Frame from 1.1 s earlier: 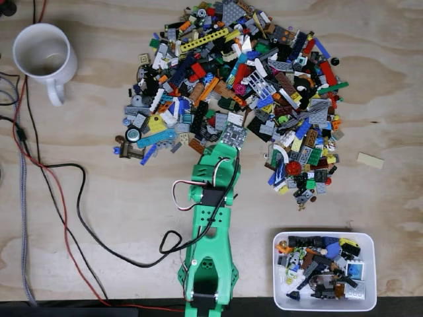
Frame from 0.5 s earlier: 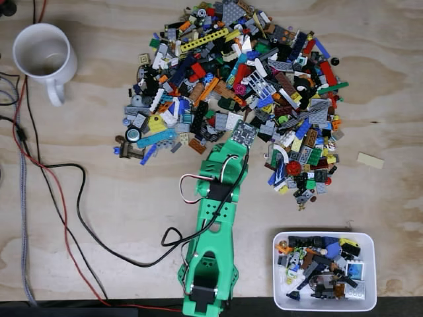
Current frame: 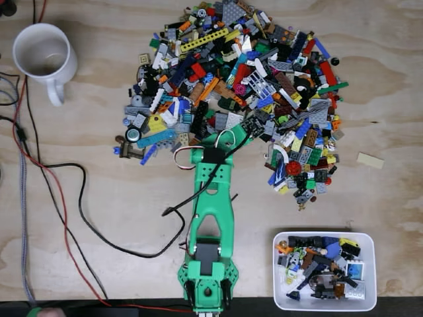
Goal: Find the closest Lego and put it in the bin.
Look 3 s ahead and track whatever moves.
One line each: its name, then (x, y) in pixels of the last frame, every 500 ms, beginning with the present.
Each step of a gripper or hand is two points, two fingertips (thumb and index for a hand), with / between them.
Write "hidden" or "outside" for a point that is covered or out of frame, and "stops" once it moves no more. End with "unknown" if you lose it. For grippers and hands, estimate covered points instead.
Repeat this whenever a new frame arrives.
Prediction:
dark gray Lego piece: (210, 131) hidden hidden hidden hidden (301, 289) (301, 288)
human hand: outside (45, 304)/(56, 314) (36, 308)/(50, 316) outside outside outside outside
gripper: (219, 163)/(215, 156) (218, 157)/(216, 150) (213, 150)/(213, 150) (261, 165)/(261, 165) (308, 236)/(308, 235) (321, 290)/(329, 276) (312, 188)/(307, 177)

